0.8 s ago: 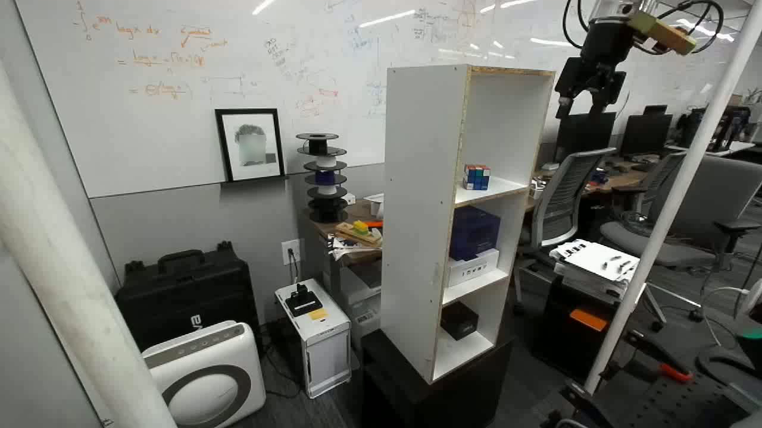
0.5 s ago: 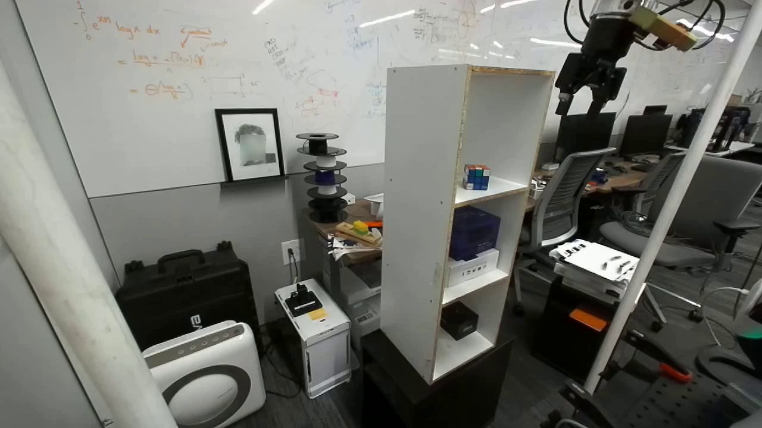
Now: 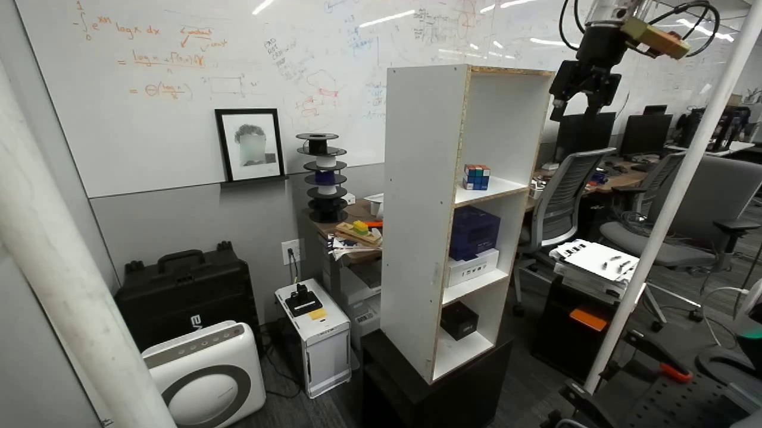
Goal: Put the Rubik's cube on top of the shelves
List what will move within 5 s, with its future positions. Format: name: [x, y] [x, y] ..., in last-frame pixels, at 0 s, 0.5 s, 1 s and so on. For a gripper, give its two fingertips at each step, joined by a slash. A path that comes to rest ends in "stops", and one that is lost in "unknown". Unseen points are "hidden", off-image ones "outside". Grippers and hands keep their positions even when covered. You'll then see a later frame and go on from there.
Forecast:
Rubik's cube: [476, 177] [476, 177] [476, 177] [469, 176] [474, 177] [493, 140] [515, 96] [534, 56] [518, 55] [502, 55] [491, 55]
gripper: [585, 127]/[557, 123] [541, 163]/[512, 162] [501, 178]/[473, 176] [480, 175]/[458, 172] [484, 177]/[465, 174] [518, 163]/[498, 160] [565, 110]/[543, 107] [549, 50]/[529, 45] [532, 30]/[511, 24] [507, 46]/[484, 37] [522, 21]/[494, 7]

